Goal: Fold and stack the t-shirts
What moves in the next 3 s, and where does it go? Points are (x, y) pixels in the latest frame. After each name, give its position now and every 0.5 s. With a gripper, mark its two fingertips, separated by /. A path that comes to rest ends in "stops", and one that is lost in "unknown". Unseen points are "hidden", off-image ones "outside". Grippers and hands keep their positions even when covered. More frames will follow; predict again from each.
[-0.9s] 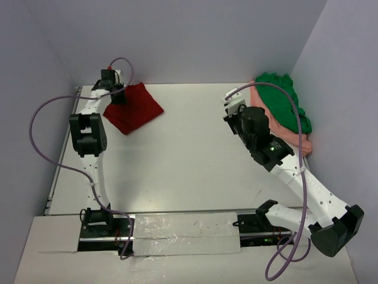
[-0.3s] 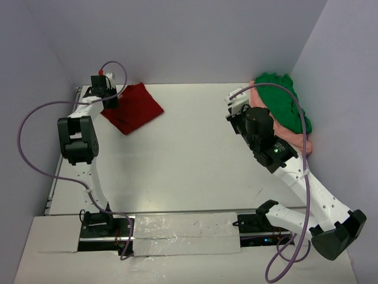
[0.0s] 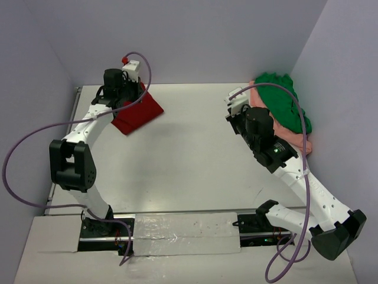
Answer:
folded red t-shirt: (132, 108) (132, 108) (128, 107) (113, 107) (103, 107) stops
left gripper: (141, 96)/(137, 100) (142, 113)/(138, 115) (139, 106)/(136, 108) (124, 102)/(120, 104) (120, 103)/(113, 106) (130, 101)/(120, 112) (132, 111)/(122, 127)
right gripper: (234, 128)/(233, 123) (235, 128)/(233, 123) (241, 128)/(239, 122) (247, 128)/(246, 123) (247, 130)/(249, 122) (239, 135)/(247, 129) (232, 137)/(244, 135)

